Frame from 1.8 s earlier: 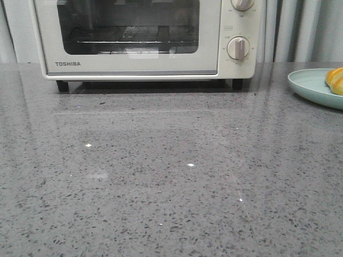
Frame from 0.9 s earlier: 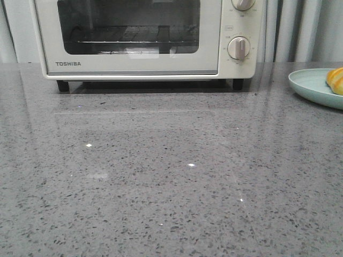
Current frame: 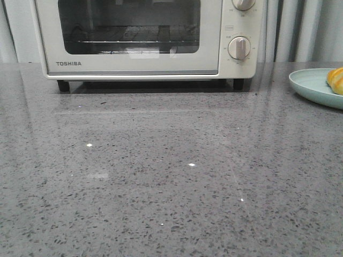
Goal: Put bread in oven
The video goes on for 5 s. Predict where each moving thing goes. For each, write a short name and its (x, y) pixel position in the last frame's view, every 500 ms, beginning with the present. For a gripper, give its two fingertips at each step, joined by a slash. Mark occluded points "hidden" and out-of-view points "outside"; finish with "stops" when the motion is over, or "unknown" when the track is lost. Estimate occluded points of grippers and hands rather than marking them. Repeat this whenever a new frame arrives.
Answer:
toaster oven door: (130, 35) (130, 35) (130, 35) (130, 35) (130, 35) (128, 36) (126, 42) (125, 86) (124, 97) stops
left gripper: outside outside outside outside outside outside (87, 47)/(90, 29) (77, 108)/(81, 94) (41, 12)/(47, 2) outside outside

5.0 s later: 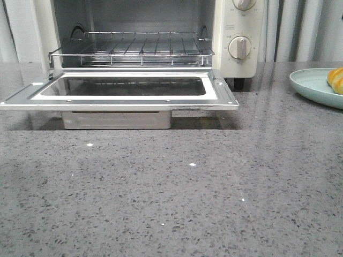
golden croissant: (337, 81) (336, 66) (335, 55) hidden hidden (149, 16) (143, 21) (132, 30) stops
right gripper: outside outside outside outside outside (172, 32)/(183, 24) (162, 37)/(172, 30) (145, 48)/(166, 33) outside outside outside

